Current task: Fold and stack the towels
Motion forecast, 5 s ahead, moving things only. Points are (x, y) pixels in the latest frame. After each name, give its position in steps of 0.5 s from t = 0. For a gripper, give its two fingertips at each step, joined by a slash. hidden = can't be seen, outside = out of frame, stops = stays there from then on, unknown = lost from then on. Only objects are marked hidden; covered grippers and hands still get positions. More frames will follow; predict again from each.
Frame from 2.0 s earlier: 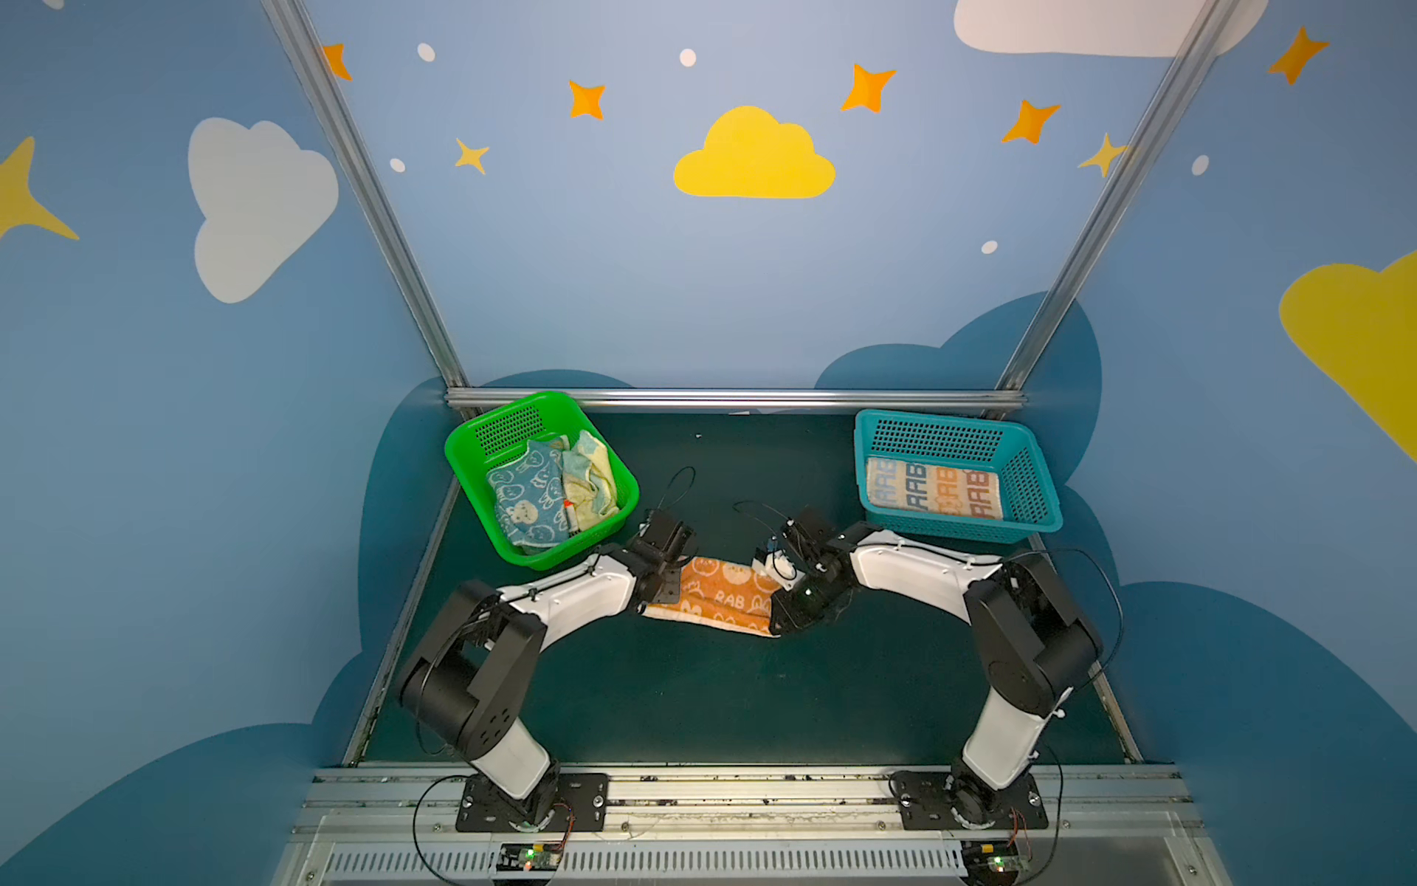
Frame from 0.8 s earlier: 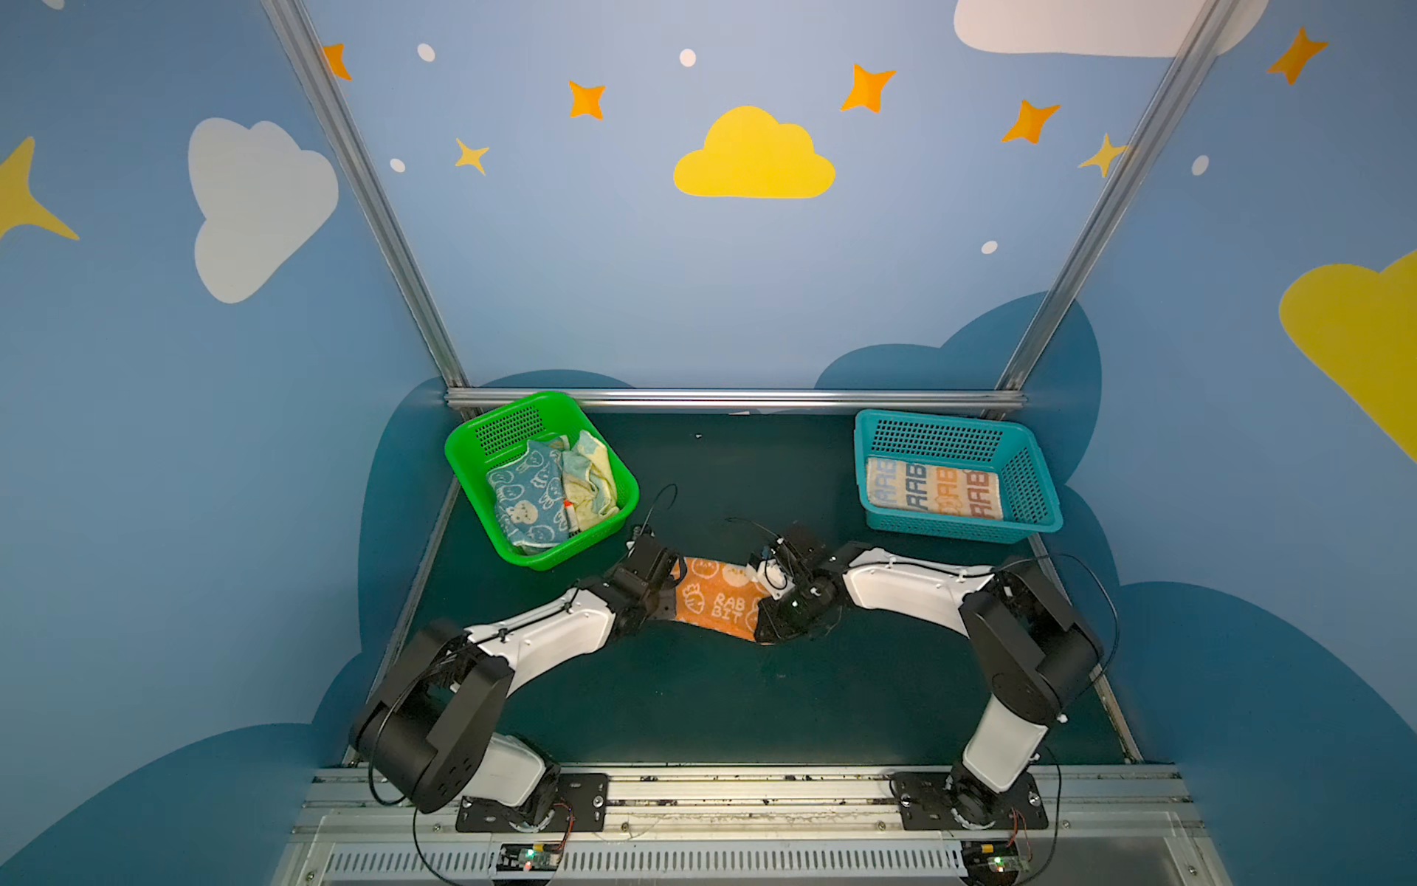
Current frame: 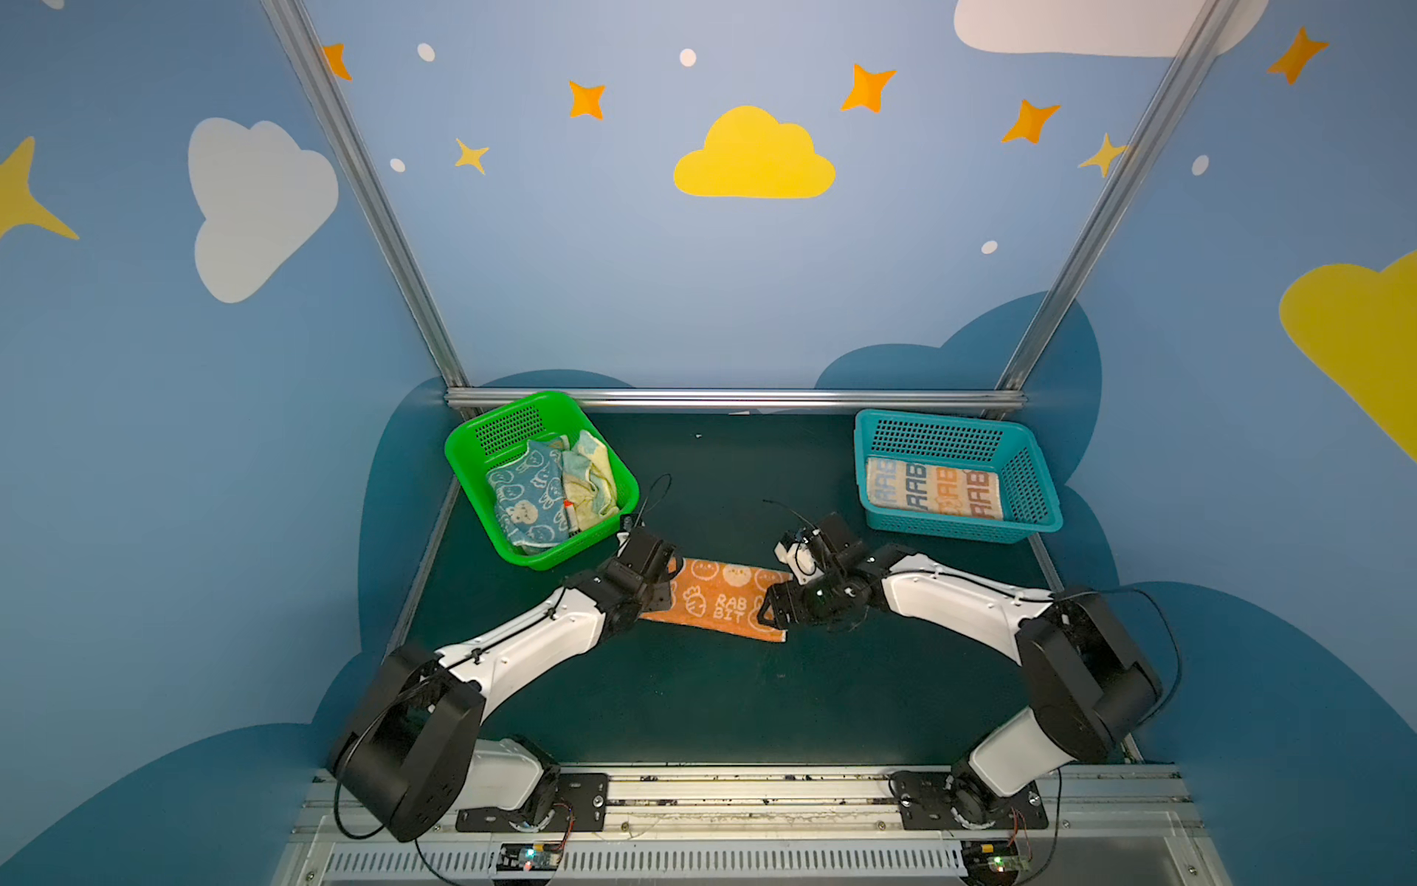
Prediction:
orange patterned towel: (717, 598) (722, 598) (722, 595) (727, 584) (749, 549) (779, 509) (835, 466) (878, 455) (922, 471) (930, 480) (932, 483)
robot's right gripper: (761, 618)/(795, 614) (776, 606)/(806, 611) (764, 595)/(781, 599) (760, 590)/(760, 590) (783, 525)/(783, 525) (814, 478)/(814, 478) (871, 439)/(871, 439) (929, 445)/(929, 445) (965, 456)/(965, 456) (956, 475)/(985, 474) (951, 470)/(996, 473)

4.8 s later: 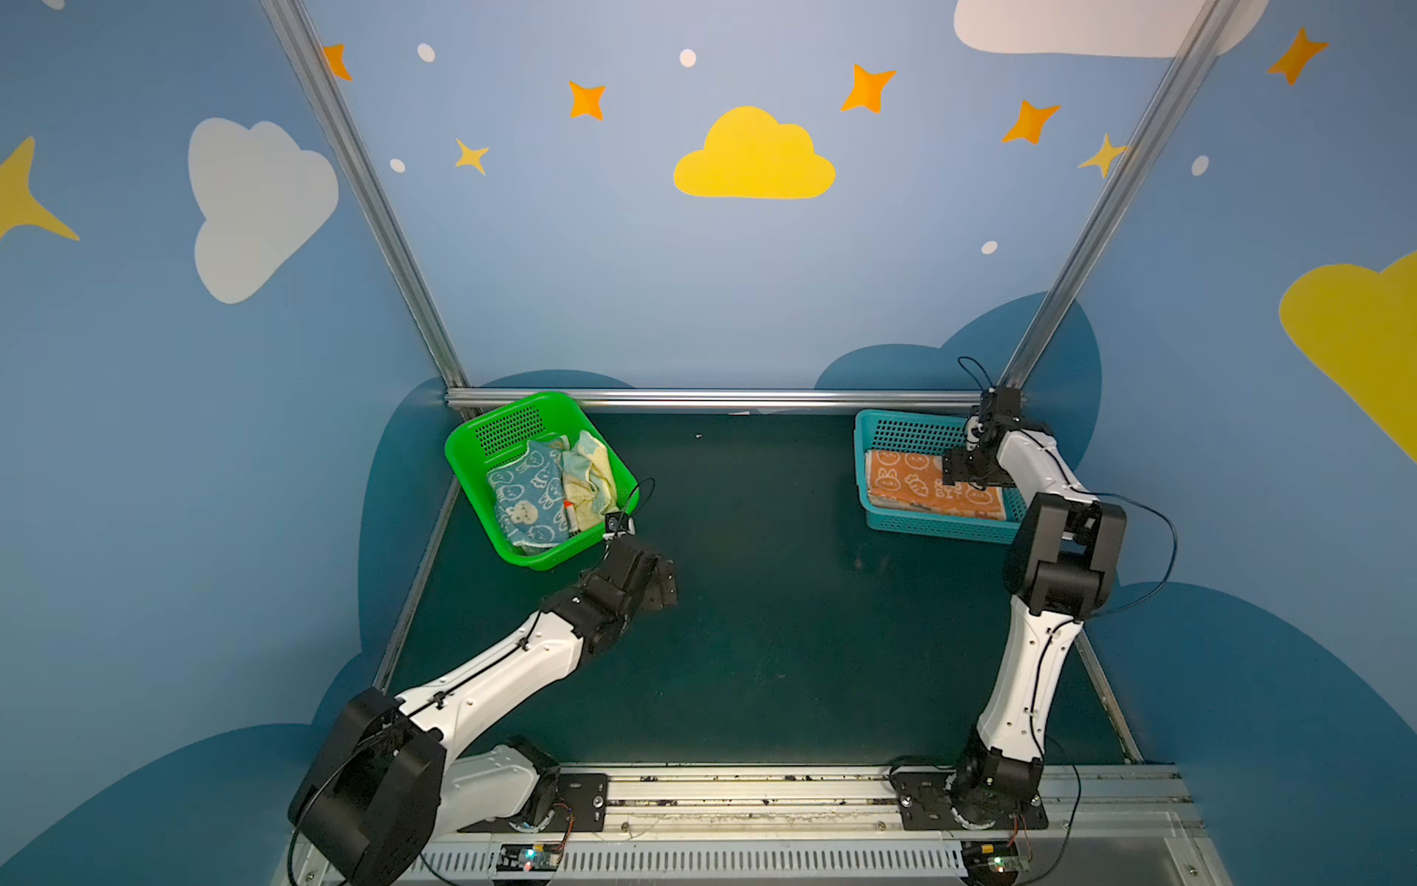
yellow and teal towel: (587, 481) (587, 481) (587, 481) (587, 481) (587, 481) (587, 481) (593, 470) (635, 456) (731, 529) (735, 556) (731, 560)
robot's left gripper: (614, 574)/(668, 573) (603, 562)/(658, 557) (561, 523)/(616, 507) (528, 509)/(576, 486) (554, 482)/(595, 462) (573, 490)/(591, 480) (594, 458)/(594, 458) (635, 422)/(635, 422) (727, 497)/(727, 497) (722, 534)/(727, 534) (666, 543)/(717, 547)
robot's right gripper: (952, 476)/(995, 477) (915, 454)/(960, 450) (836, 480)/(874, 474) (763, 544)/(799, 526) (751, 581)/(786, 562) (745, 579)/(778, 562) (742, 579)/(774, 563) (744, 570)/(777, 553) (758, 559)/(792, 544) (773, 586)/(810, 568) (765, 625)/(796, 593)

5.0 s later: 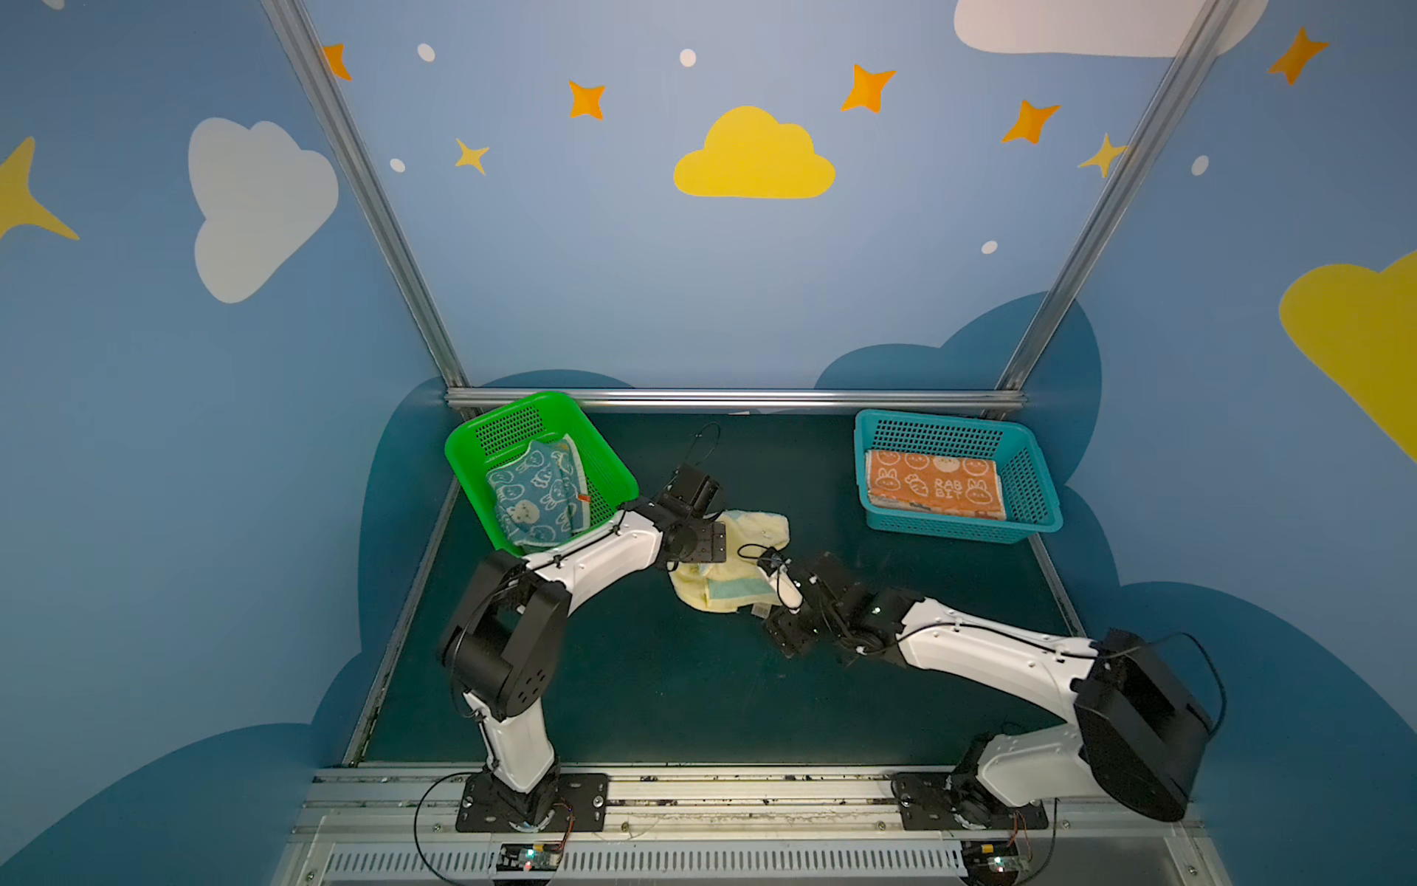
robot's left gripper: (666, 543)/(717, 547) (648, 532)/(702, 533) (637, 538)/(690, 538) (664, 532)/(711, 555) (732, 562)/(762, 611) (751, 568)/(767, 593) (756, 561)/(756, 561) (726, 547)/(726, 548) (722, 543)/(722, 543) (719, 542)/(720, 542) (721, 529)/(722, 530)
robot's right gripper: (765, 625)/(796, 593) (755, 613)/(779, 578) (766, 588)/(770, 582) (784, 549)/(784, 549) (784, 554)/(784, 554) (784, 558)/(784, 558) (777, 562)/(781, 558) (779, 572)/(792, 566) (795, 578)/(808, 573) (804, 577)/(810, 574) (812, 562)/(813, 562)

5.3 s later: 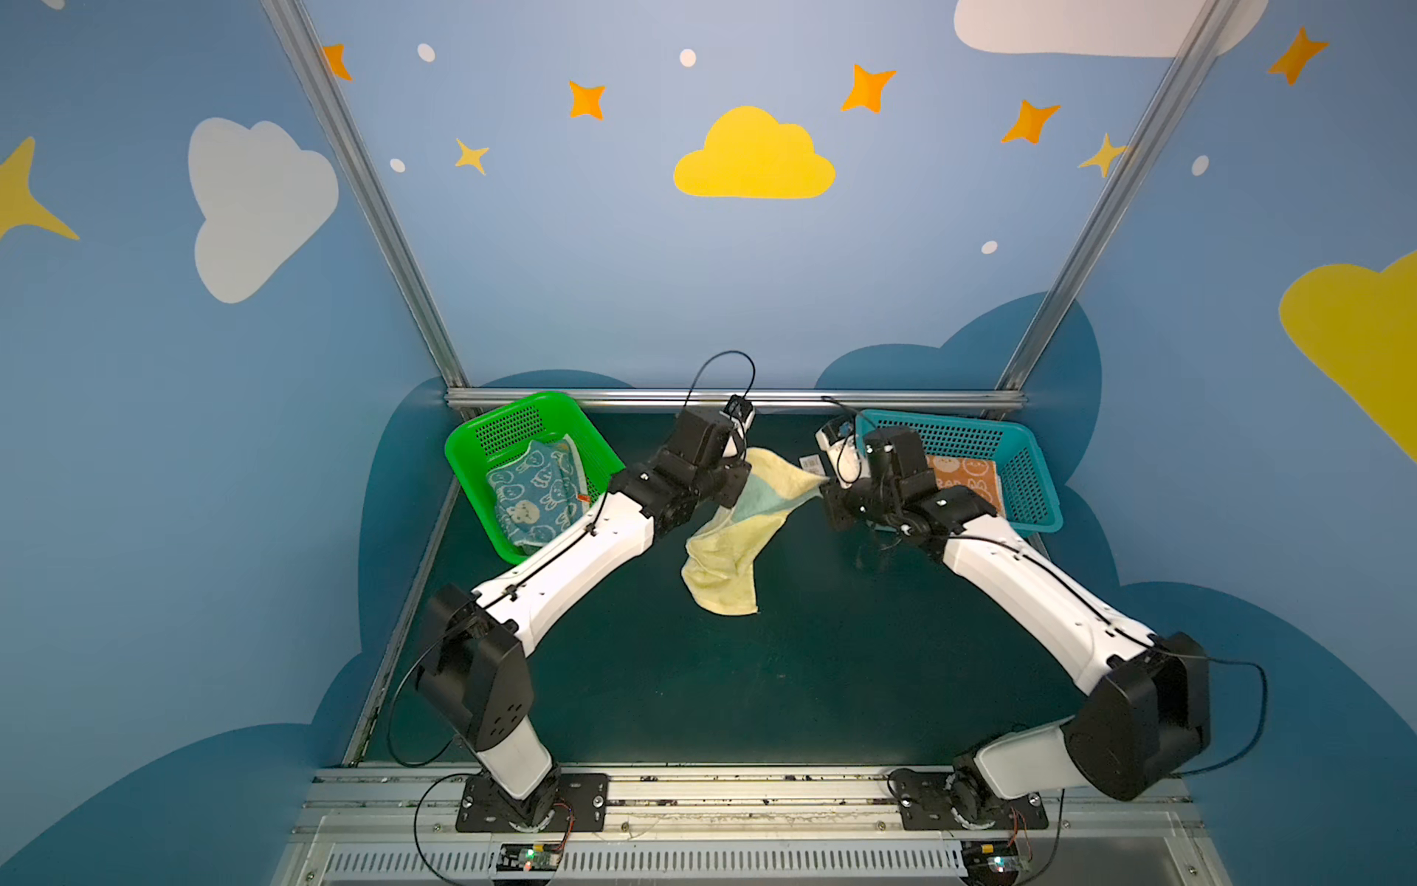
yellow and teal towel: (744, 523) (775, 501) (786, 529) (773, 566) (760, 560) (754, 551) (753, 561) (754, 578) (755, 591) stops
robot's left gripper: (731, 459)/(731, 459) (717, 417)/(717, 418) (713, 463)/(713, 464) (707, 462)/(707, 462) (698, 441)/(698, 441) (708, 442)/(708, 442) (704, 468)/(704, 468) (707, 508)/(707, 508) (703, 534)/(703, 534) (699, 577)/(699, 578) (697, 591)/(700, 593)
robot's right gripper: (823, 488)/(823, 488) (853, 431)/(853, 431) (883, 458)/(883, 458) (875, 457)/(875, 457) (828, 445)/(828, 445) (814, 446)/(814, 446) (815, 469)/(815, 469) (825, 523)/(825, 523) (826, 556)/(826, 556) (816, 592)/(816, 592) (814, 614)/(816, 614)

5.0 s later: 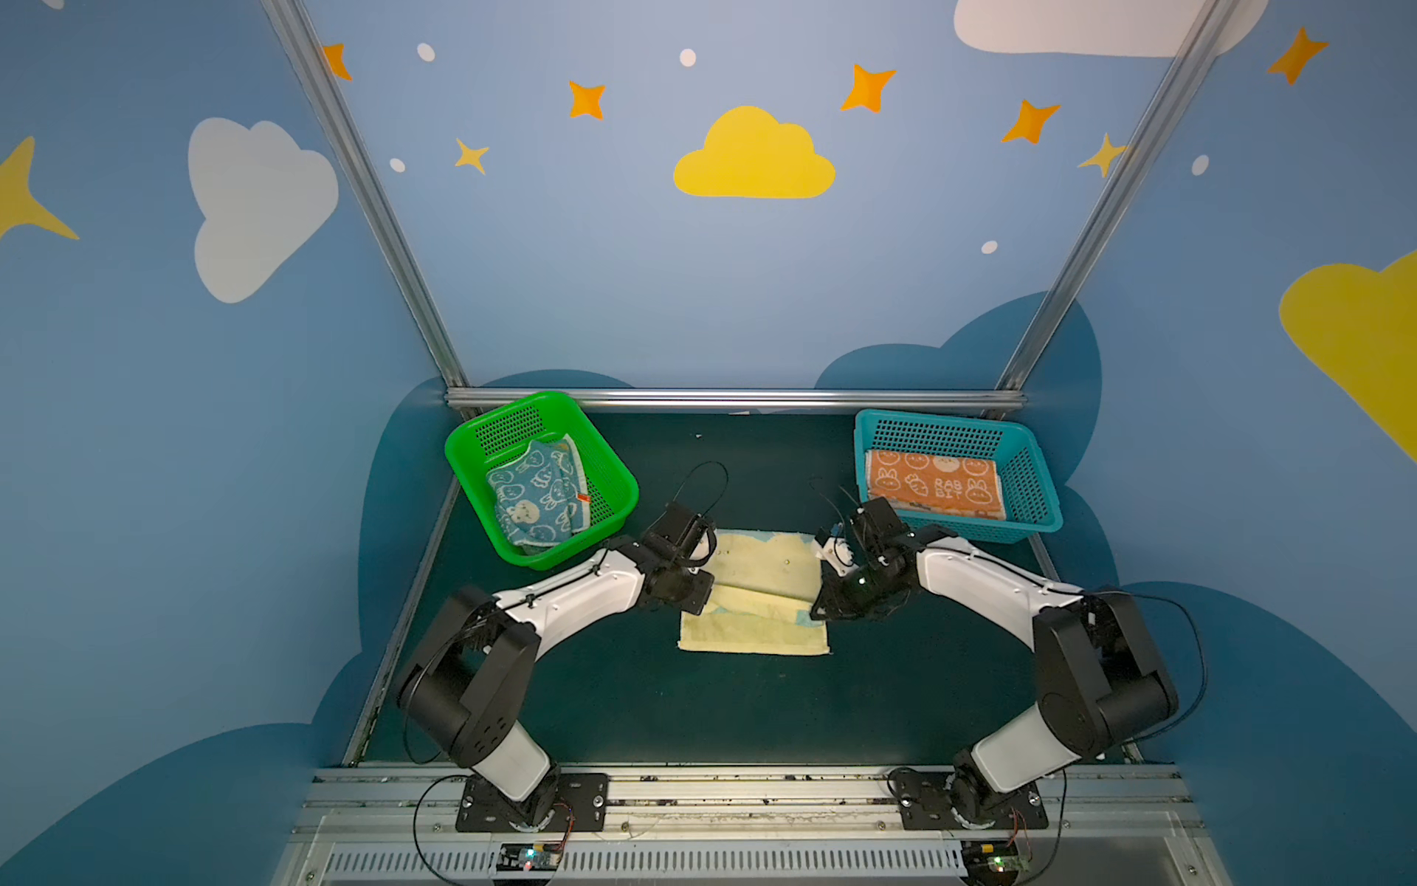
robot's left gripper: (697, 591)/(700, 593) (676, 609)/(704, 623) (676, 605)/(710, 623) (669, 582)/(705, 598) (668, 580)/(704, 594) (671, 581)/(706, 596) (670, 583)/(705, 598) (671, 581)/(705, 596) (676, 535)/(711, 546) stops
robot's right gripper: (814, 614)/(816, 614) (812, 637)/(823, 637) (811, 628)/(824, 629) (807, 645)/(819, 647) (800, 647)/(812, 650) (802, 648)/(802, 648) (815, 641)/(815, 641) (814, 651)/(830, 652) (813, 570)/(830, 566) (815, 543)/(831, 541) (808, 540)/(824, 539)

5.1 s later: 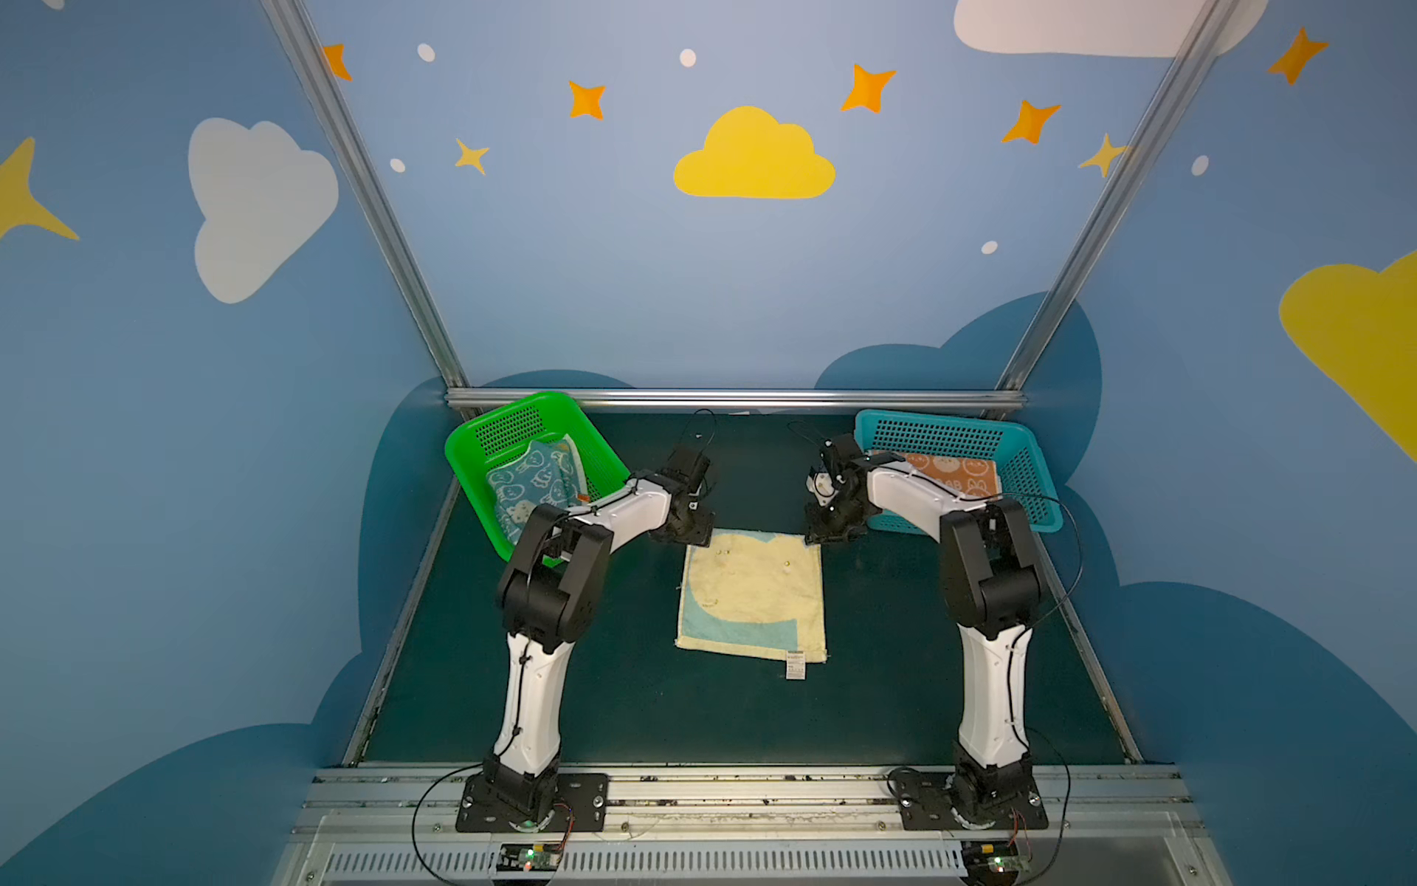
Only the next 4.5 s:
robot's left gripper: (675, 528)/(706, 536) (682, 526)/(711, 533) (691, 524)/(703, 527) (695, 526)/(706, 528) (708, 533)/(708, 533) (693, 533)/(693, 533) (683, 506)/(683, 506) (676, 526)/(676, 526) (677, 557)/(677, 557) (675, 588)/(675, 588)
robot's right gripper: (807, 540)/(823, 540) (811, 542)/(816, 542) (811, 542)/(811, 542) (811, 542)/(811, 542) (811, 542)/(811, 542) (811, 539)/(811, 539) (803, 518)/(803, 518) (806, 532)/(806, 532) (807, 576)/(807, 576) (806, 612)/(806, 612)

